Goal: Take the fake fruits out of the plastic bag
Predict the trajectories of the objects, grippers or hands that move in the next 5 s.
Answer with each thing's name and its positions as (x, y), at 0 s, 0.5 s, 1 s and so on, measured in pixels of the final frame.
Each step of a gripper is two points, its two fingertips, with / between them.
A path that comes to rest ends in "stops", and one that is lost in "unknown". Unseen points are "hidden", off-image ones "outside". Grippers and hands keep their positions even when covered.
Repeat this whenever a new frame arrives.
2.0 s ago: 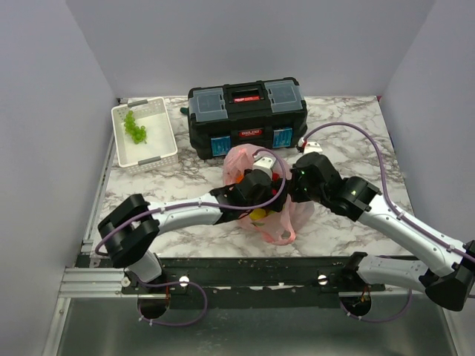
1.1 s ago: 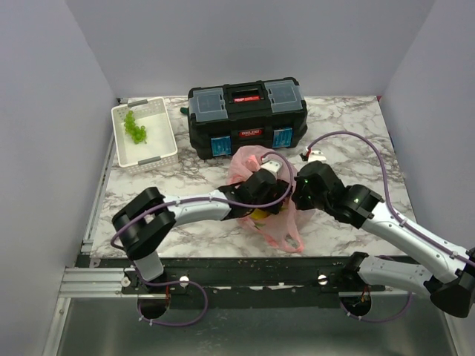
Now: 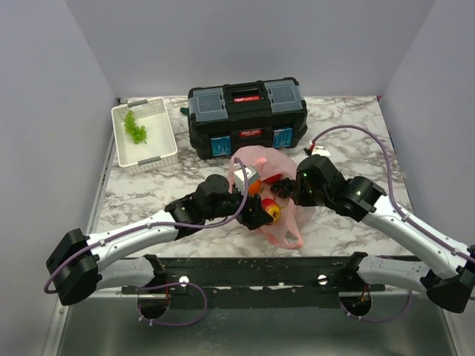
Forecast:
pink plastic bag: (270, 194) (267, 194) (269, 197) (271, 196) (271, 193) (274, 186) (277, 183) (279, 183) (279, 186) (278, 189) (278, 191)
red-yellow apple: (270, 210) (273, 218) (254, 195) (211, 165) (165, 141) (159, 140) (160, 144) (159, 148) (152, 146) stops
yellow fruit: hidden hidden (259, 210) (256, 205) (257, 202) (261, 198) (265, 195) (265, 196) (264, 197) (262, 198) (261, 201)
robot's left gripper: (262, 207)/(273, 218) (265, 213)/(276, 224) (245, 195)/(258, 207) (195, 161)/(215, 166) (150, 149)/(167, 139) (148, 139)/(158, 124) (154, 152)/(162, 137) (155, 158)/(167, 137) (206, 176)/(224, 170) (243, 201)/(256, 211) (271, 189)/(284, 197)
robot's right gripper: (292, 195)/(297, 195) (279, 205)/(300, 208) (295, 219)/(295, 219) (299, 212)/(299, 212) (299, 206)/(299, 206) (304, 189)/(304, 189) (311, 184)/(311, 184) (306, 181)/(306, 181) (296, 172)/(296, 172) (301, 195)/(301, 195) (300, 201)/(300, 201)

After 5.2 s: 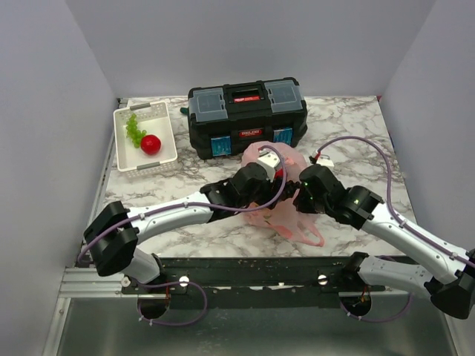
pink plastic bag: (278, 192) (275, 193) (271, 193) (270, 192) (271, 193) (272, 195) (271, 196) (271, 193) (278, 186) (281, 177) (282, 179)
yellow fruit: (261, 202) hidden hidden (276, 188) (273, 192) (270, 196) (270, 197) hidden (272, 188) (216, 163) (197, 155)
robot's left gripper: (269, 187)/(281, 195) (254, 191)/(267, 198) (253, 195)/(271, 203) (264, 195)/(270, 197) (262, 189)/(276, 195) (268, 182)/(285, 190) (264, 188)/(279, 195) (268, 186)/(279, 192) (263, 193)/(272, 200) (210, 169)/(223, 175) (169, 154)/(182, 150)
robot's right gripper: (295, 202)/(295, 202) (285, 207)/(285, 207) (284, 209)/(284, 209) (286, 213)/(286, 213) (285, 217)/(285, 217) (284, 218)/(284, 218) (284, 218)/(284, 218) (287, 215)/(287, 215) (296, 194)/(296, 194) (304, 179)/(304, 179) (307, 187)/(307, 187)

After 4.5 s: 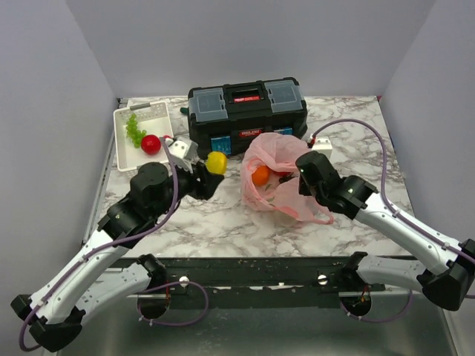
pink plastic bag: (281, 177) (282, 179) (283, 180) (284, 181) (285, 181) (277, 176) (261, 176) (252, 188) (258, 195) (258, 198) (255, 200)
yellow fruit: (216, 163) (197, 155) (179, 147) (164, 141) (164, 149) (165, 153) stops
green apple: hidden hidden hidden (289, 218) (289, 218) (282, 211) (263, 202) (244, 200) (245, 199) hidden hidden
orange: (260, 175) (262, 175) (264, 175) (265, 175) (265, 175) (262, 174) (251, 174) (240, 179) (242, 182) hidden hidden
dark grape bunch: (288, 179) (289, 180) (290, 182) (291, 183) (291, 183) hidden hidden hidden (267, 189) (264, 190) (260, 191)
red fruit: (282, 171) (283, 171) (285, 171) (286, 171) (286, 171) hidden hidden hidden (268, 179) hidden hidden
robot's left gripper: (211, 170)/(224, 176) (170, 155)/(183, 151) (159, 143)/(167, 134) (160, 143)/(167, 134) (162, 151)/(172, 135) (182, 141)/(193, 126) (195, 179)/(207, 179) (234, 205)/(241, 215) (247, 202)/(259, 209) (243, 198)/(257, 204) (235, 198)/(253, 204)
robot's right gripper: (303, 180)/(303, 180) (307, 187)/(307, 187) (314, 185)/(314, 185) (313, 185)/(313, 185) (312, 186)/(312, 186) (304, 180)/(304, 180) (261, 147)/(261, 147) (275, 212)/(275, 212) (272, 221)/(272, 221) (267, 228)/(267, 228) (265, 234)/(265, 234)

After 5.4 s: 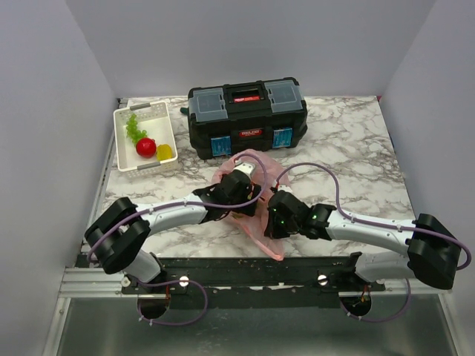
green apple: hidden hidden hidden (249, 193) (215, 173) (176, 162) (155, 159) (140, 156) (140, 159) stops
robot's left gripper: (236, 199)/(256, 206) (242, 196)/(260, 203) (245, 199)/(262, 206) (242, 190)/(259, 198) (210, 170)/(229, 177) (162, 161)/(180, 154) (142, 157)/(152, 141) (127, 159)/(139, 144) (125, 165)/(139, 145) (166, 159)/(186, 144) (211, 193)/(227, 195)
robot's right gripper: (265, 233)/(265, 233) (266, 233)/(266, 233) (266, 232)/(266, 232) (269, 229)/(269, 229) (270, 228)/(270, 228) (269, 225)/(269, 225) (269, 224)/(269, 224) (271, 225)/(271, 225) (270, 222)/(270, 222) (271, 218)/(271, 218) (273, 216)/(273, 216)

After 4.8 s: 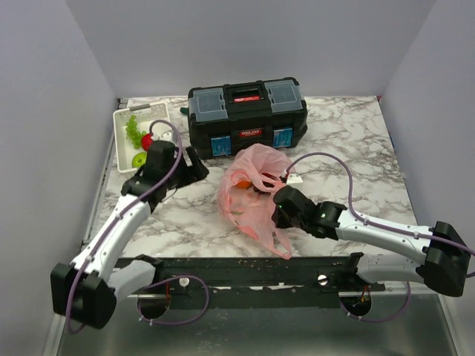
pink plastic bag: (255, 196) (258, 196) (259, 195) (258, 193) (255, 186) (255, 183) (255, 183) (257, 187) (259, 189) (257, 186) (255, 182)
robot's left gripper: (188, 177)/(208, 171) (235, 200)/(249, 208) (250, 194)/(265, 202) (241, 185)/(258, 191) (235, 175)/(256, 180) (233, 173)/(254, 177) (243, 177)/(249, 178) (244, 183)/(250, 185) (244, 192)/(253, 196) (241, 181)/(250, 183) (243, 163)/(256, 166)

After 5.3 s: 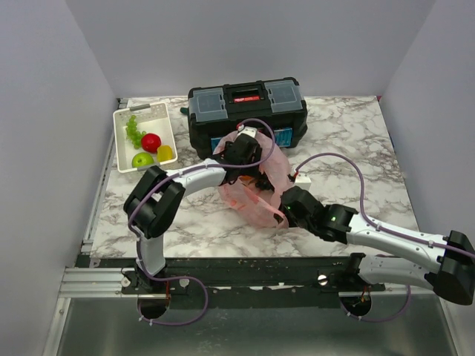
pink plastic bag: (254, 180) (259, 179) (256, 183) (256, 188) (258, 191) (257, 190) (259, 189) (261, 186) stops
orange: (248, 174) (253, 171) (251, 175) (251, 179) (253, 181) (254, 182) (251, 180) (220, 166) (157, 152) (141, 151) (134, 142)
dark grape bunch: (264, 183) (267, 182) (265, 187) (264, 192) (265, 193) (266, 191) (269, 190) (271, 189) stops
robot's left gripper: (236, 164)/(254, 168) (242, 163)/(260, 166) (242, 165)/(259, 167) (238, 177)/(257, 181) (244, 175)/(259, 178) (243, 180)/(258, 184) (246, 191)/(259, 198) (210, 162)/(226, 167) (153, 161)/(166, 150) (134, 158)/(140, 143) (130, 156)/(139, 134)
robot's right gripper: (275, 215)/(275, 215) (275, 215)/(275, 215) (267, 220)/(267, 220) (263, 233)/(263, 233) (267, 231)/(267, 231) (276, 223)/(276, 223) (281, 213)/(281, 213) (288, 203)/(288, 203) (293, 201)/(293, 201) stops

